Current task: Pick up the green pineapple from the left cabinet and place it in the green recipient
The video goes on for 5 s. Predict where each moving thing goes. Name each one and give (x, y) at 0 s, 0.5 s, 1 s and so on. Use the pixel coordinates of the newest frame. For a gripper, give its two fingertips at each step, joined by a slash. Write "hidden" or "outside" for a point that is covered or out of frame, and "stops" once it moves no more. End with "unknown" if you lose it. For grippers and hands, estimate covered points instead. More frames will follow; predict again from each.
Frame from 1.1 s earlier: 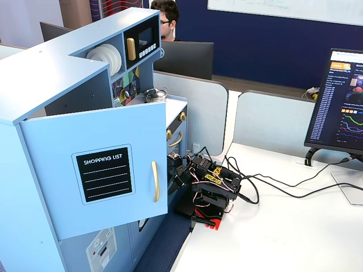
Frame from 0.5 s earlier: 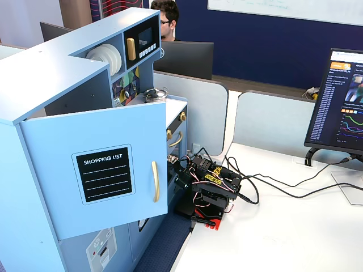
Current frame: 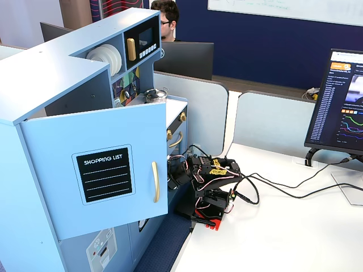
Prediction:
green toy pineapple: hidden hidden hidden hidden hidden hidden hidden hidden hidden (133, 107) (119, 107)
black robot gripper: (146, 193)/(144, 189) (138, 183)/(138, 178) (125, 182)/(129, 171) (112, 183)/(118, 170) (104, 185)/(109, 171) (102, 185)/(106, 175) (110, 176)/(113, 169) (123, 162)/(126, 155) (136, 148)/(140, 141) (132, 119)/(137, 112) (117, 112)/(123, 106)

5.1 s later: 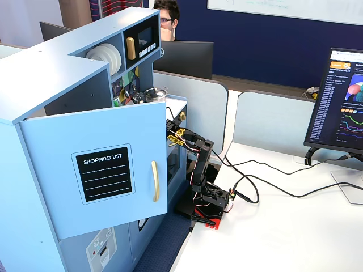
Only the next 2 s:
black robot gripper: (114, 112)/(120, 106) (112, 114)/(123, 104) (134, 130)/(141, 121) (147, 172)/(148, 165) (154, 197)/(151, 193)

